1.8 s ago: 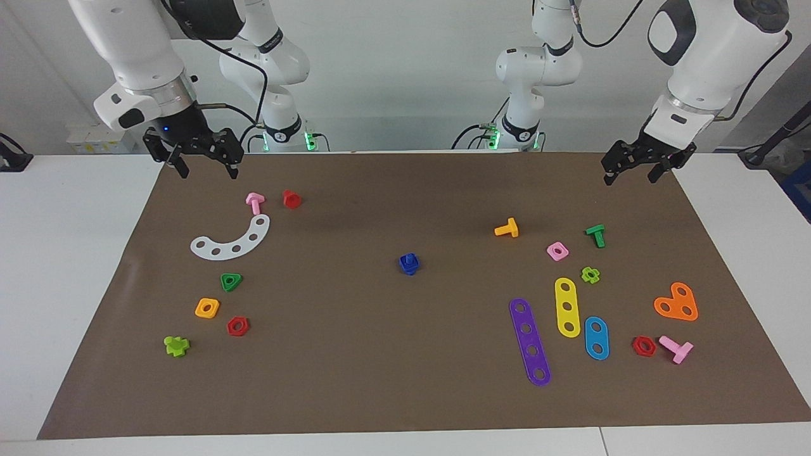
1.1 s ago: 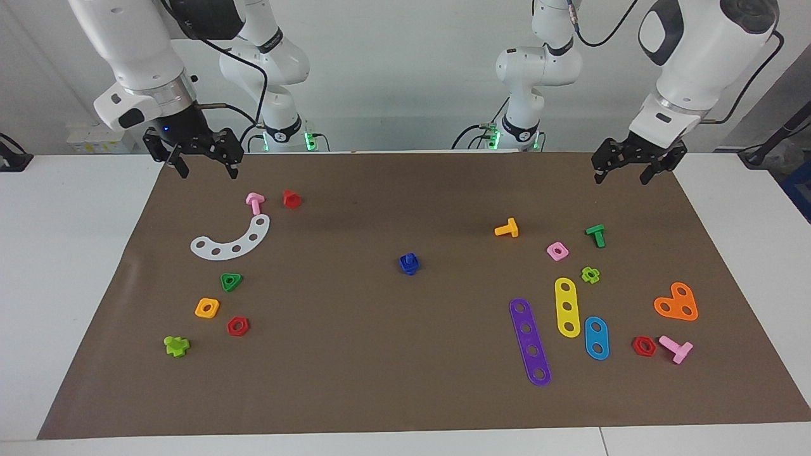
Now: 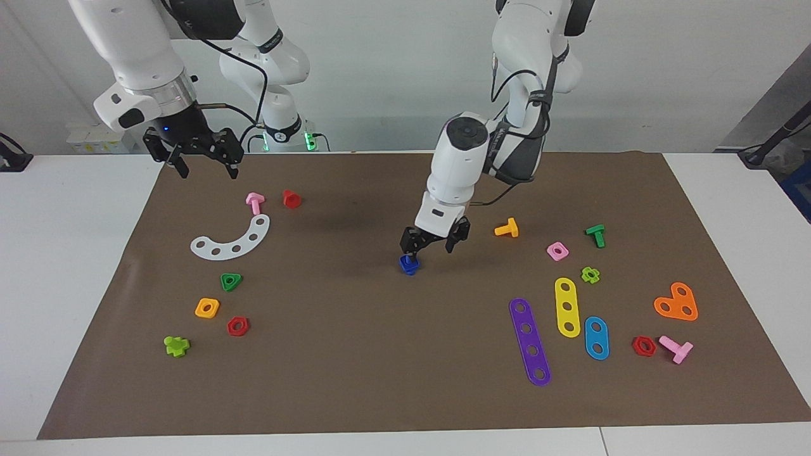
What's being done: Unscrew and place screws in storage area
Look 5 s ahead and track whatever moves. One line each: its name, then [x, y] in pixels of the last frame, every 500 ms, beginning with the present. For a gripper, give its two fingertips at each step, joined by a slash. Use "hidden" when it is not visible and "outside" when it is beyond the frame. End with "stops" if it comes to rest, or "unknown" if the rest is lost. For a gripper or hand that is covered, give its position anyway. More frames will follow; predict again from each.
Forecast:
blue square nut: [409, 261] [409, 261] [409, 261] [409, 260] [422, 264] [460, 269] [512, 268] stops
robot's left gripper: [414, 259]/[447, 250] [394, 269]/[424, 262] [398, 270]/[423, 264] [400, 267]/[415, 263] [403, 263]/[419, 259] [455, 279]/[470, 273] [505, 268]/[521, 268] [509, 263]/[524, 265] [516, 260]/[549, 264] [583, 212]/[621, 213] [620, 175]/[662, 173]
robot's right gripper: [187, 174]/[232, 175] [187, 174]/[232, 175] [187, 174]/[232, 175] [187, 174]/[232, 175] [187, 174]/[232, 175] [187, 174]/[232, 175] [186, 174]/[232, 175] [199, 184]/[241, 184] [282, 219]/[321, 219] [362, 247]/[397, 247] [386, 260]/[414, 259]

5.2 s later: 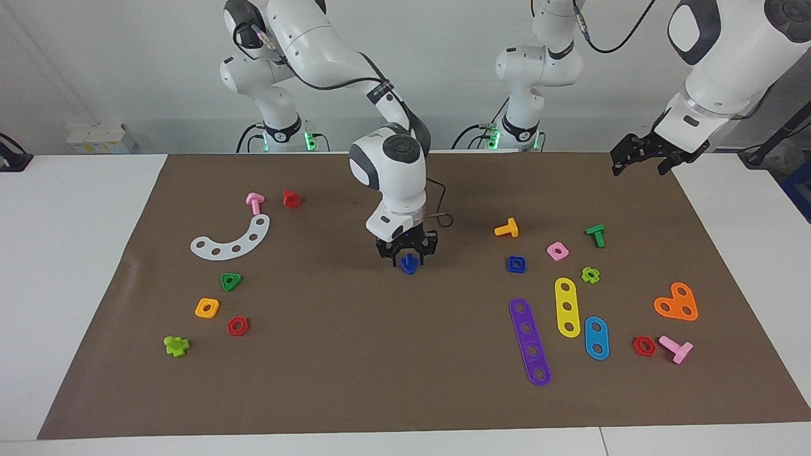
blue screw: [409, 265] [409, 265] [409, 265] [394, 266] [321, 270] [285, 280] stops
robot's left gripper: [619, 171]/[661, 170] [624, 179]/[667, 177] [632, 182]/[675, 180] [635, 179]/[678, 177] [662, 168]/[707, 169] [653, 171]/[697, 171] [646, 172]/[689, 172] [637, 173]/[680, 174] stops
robot's right gripper: [395, 265]/[420, 263] [398, 264]/[418, 263] [400, 264]/[416, 263] [395, 264]/[403, 264] [312, 264]/[320, 264] [272, 280]/[279, 281] [271, 279]/[279, 281] [247, 272]/[283, 277] [207, 224]/[249, 229] [182, 177]/[228, 182] [184, 173]/[230, 179]

